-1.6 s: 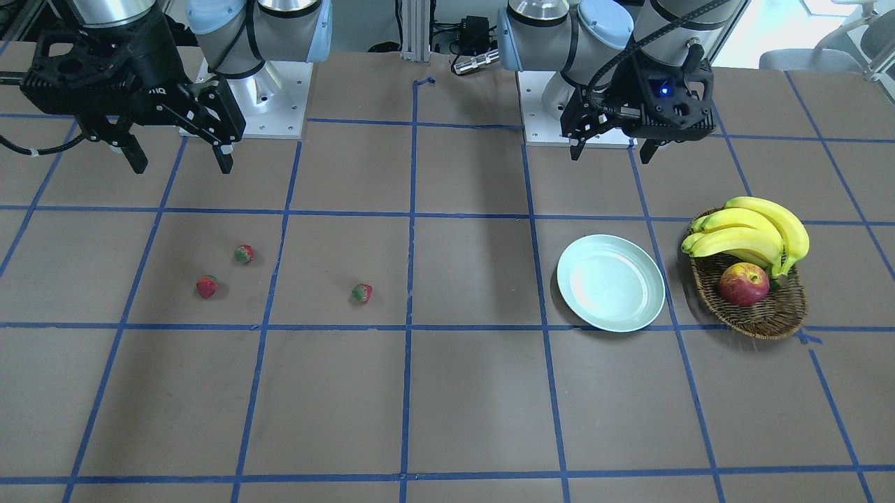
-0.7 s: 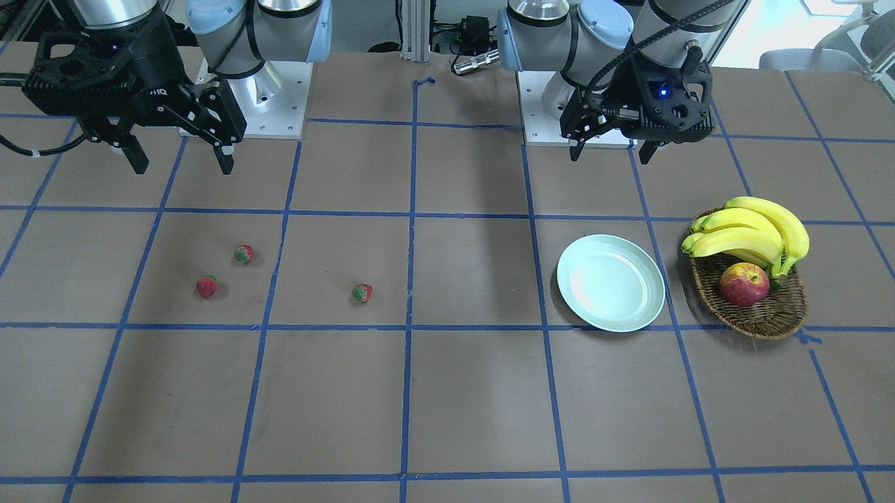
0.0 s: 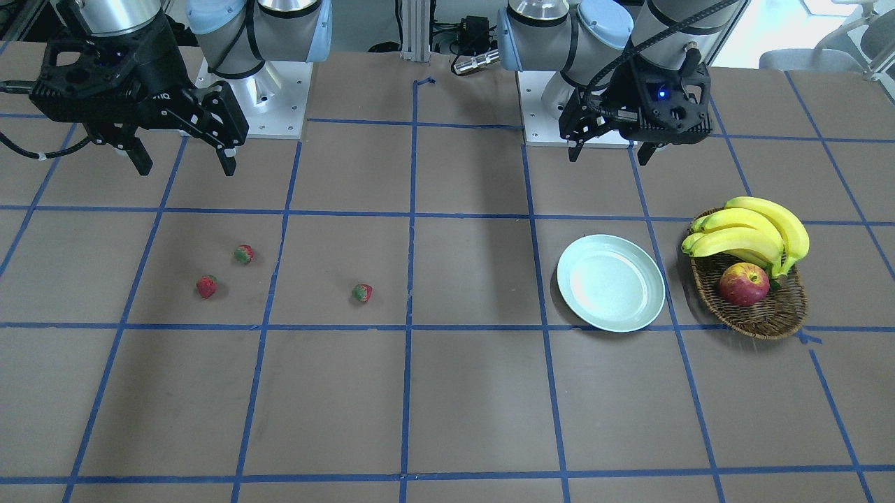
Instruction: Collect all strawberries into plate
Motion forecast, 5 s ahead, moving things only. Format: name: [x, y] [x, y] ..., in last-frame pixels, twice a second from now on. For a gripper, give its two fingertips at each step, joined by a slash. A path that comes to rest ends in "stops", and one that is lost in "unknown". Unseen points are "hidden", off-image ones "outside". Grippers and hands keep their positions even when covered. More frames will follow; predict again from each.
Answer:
red strawberry: [362, 293] [362, 293] [362, 293] [362, 293] [362, 293] hidden hidden hidden hidden [444, 299] [438, 304]
robot's right gripper: [229, 171]/[151, 170] [240, 180]/[165, 180] [317, 261]/[250, 260] [371, 298]/[317, 293] [382, 299]/[336, 289] [381, 300]/[346, 292] [379, 295]/[364, 292] [445, 275]/[428, 272] [475, 276]/[459, 274] [482, 280]/[433, 275] [343, 274]/[286, 270]

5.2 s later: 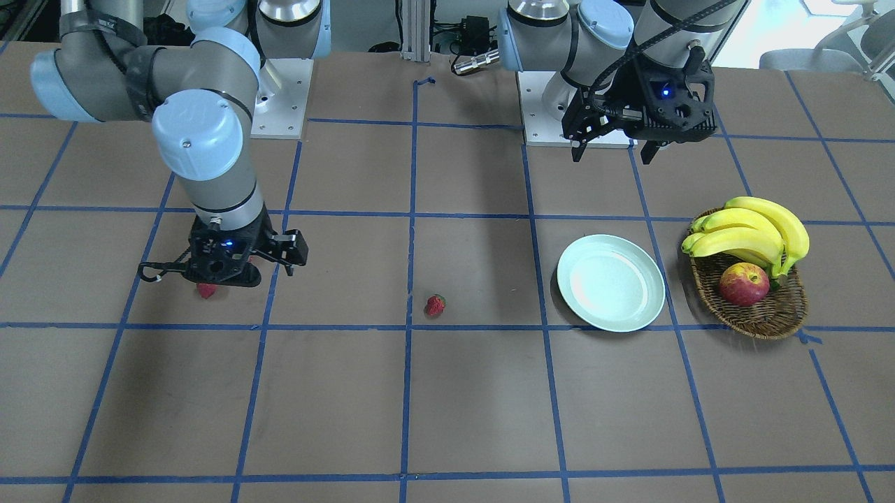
red strawberry: hidden hidden hidden [243, 254] [316, 256] [388, 257] [426, 257] [458, 259] [456, 270] [454, 280] [451, 285]
robot's right gripper: [288, 270]/[232, 265] [263, 261]/[213, 254] [267, 255]/[222, 247] [257, 253]/[238, 251] [288, 258]/[272, 255] [398, 257]/[382, 253] [451, 252]/[436, 248] [470, 260]/[455, 256] [472, 269]/[457, 265] [474, 272]/[446, 264] [441, 256]/[393, 243]

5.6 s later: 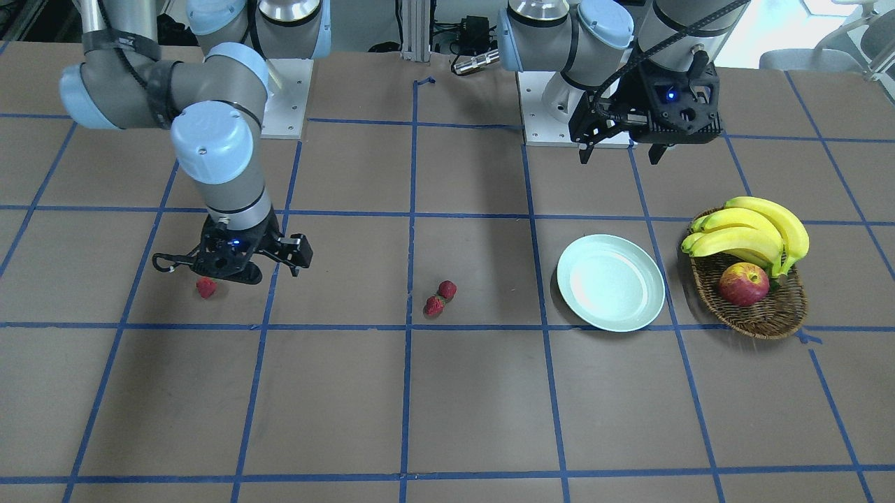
red strawberry: [207, 286] [207, 286] [205, 287] [204, 287] [243, 286] [335, 282] [428, 278] [465, 279] [475, 282] [484, 285] [484, 285]
robot's right gripper: [293, 271]/[241, 262] [229, 277]/[181, 271] [231, 287]/[187, 282] [221, 289]/[194, 286] [222, 290]/[205, 288] [327, 291]/[308, 290] [440, 274]/[421, 272] [495, 284]/[478, 282] [488, 285]/[471, 282] [495, 277]/[453, 270] [473, 251]/[422, 246]

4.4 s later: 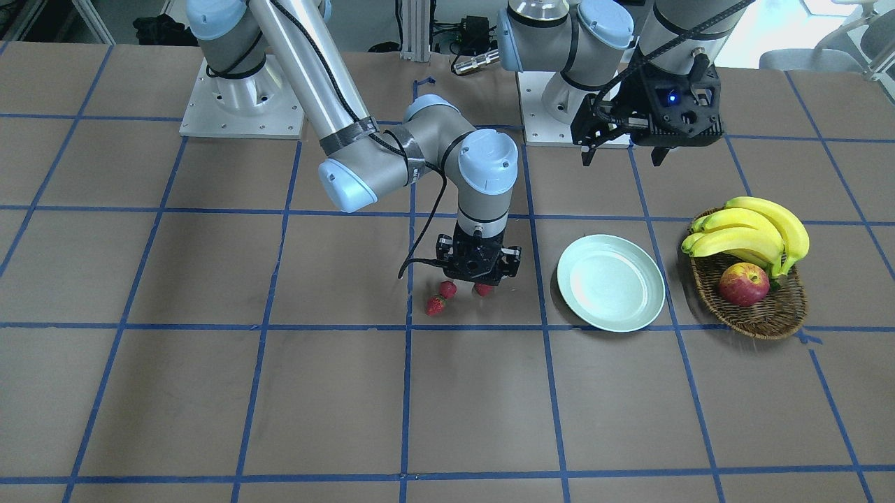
robot's left gripper: [651, 162]/[587, 162] [650, 162]/[586, 162] [656, 165]/[593, 167] [651, 180]/[588, 180] [598, 232]/[543, 232] [552, 264]/[501, 263] [524, 275]/[477, 272] [512, 288]/[468, 280] [495, 288]/[465, 281] [498, 292]/[482, 288] [592, 300]/[574, 296]
robot's right gripper: [493, 280]/[456, 273] [486, 256]/[437, 251] [396, 233]/[338, 230] [285, 219]/[217, 214] [235, 180]/[156, 176] [217, 179]/[136, 178] [213, 175]/[131, 175] [209, 179]/[126, 178] [209, 181]/[126, 182] [215, 184]/[133, 185] [218, 189]/[137, 190]

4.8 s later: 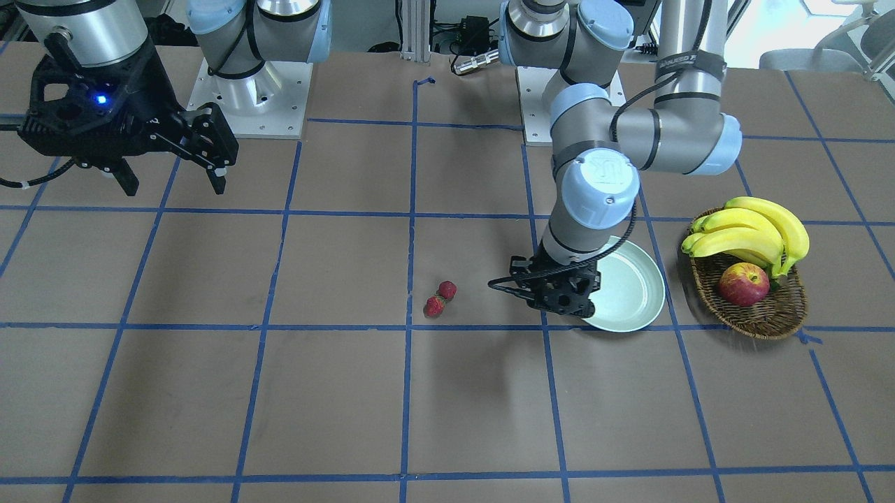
robot's left gripper: [547, 299]/[529, 296] [639, 291]/[621, 289] [649, 286]/[625, 285] [665, 288]/[615, 286] [618, 299]/[565, 294] [527, 297]/[476, 288] [479, 296]/[431, 283] [470, 299]/[424, 284] [458, 298]/[432, 290] [453, 295]/[437, 290] [516, 286]/[499, 283]

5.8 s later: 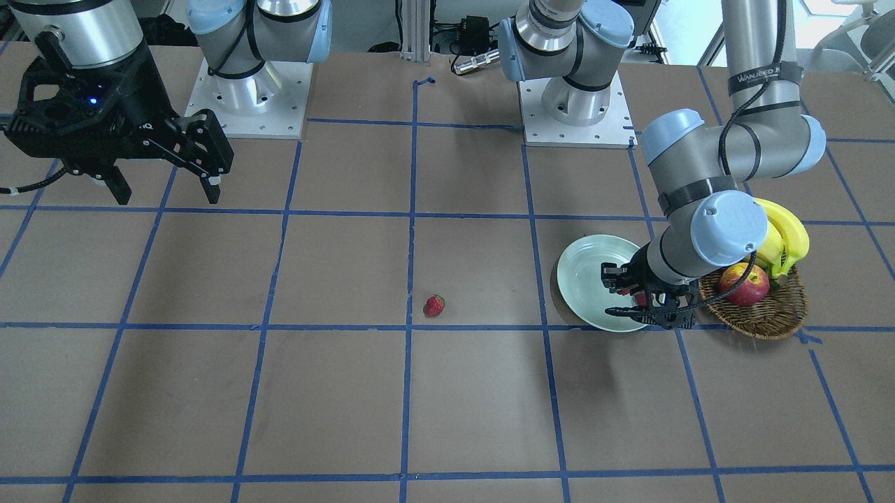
red strawberry: [624, 286] hidden hidden hidden [633, 267] [633, 267] [633, 267] [633, 267] hidden hidden hidden
robot's left gripper: [629, 290]/[612, 289] [638, 284]/[619, 282] [646, 293]/[597, 288] [563, 304]/[513, 299] [496, 317]/[447, 309] [464, 323]/[417, 313] [448, 316]/[422, 311] [442, 312]/[426, 308] [449, 314]/[432, 310] [541, 313]/[524, 310] [614, 297]/[597, 296]

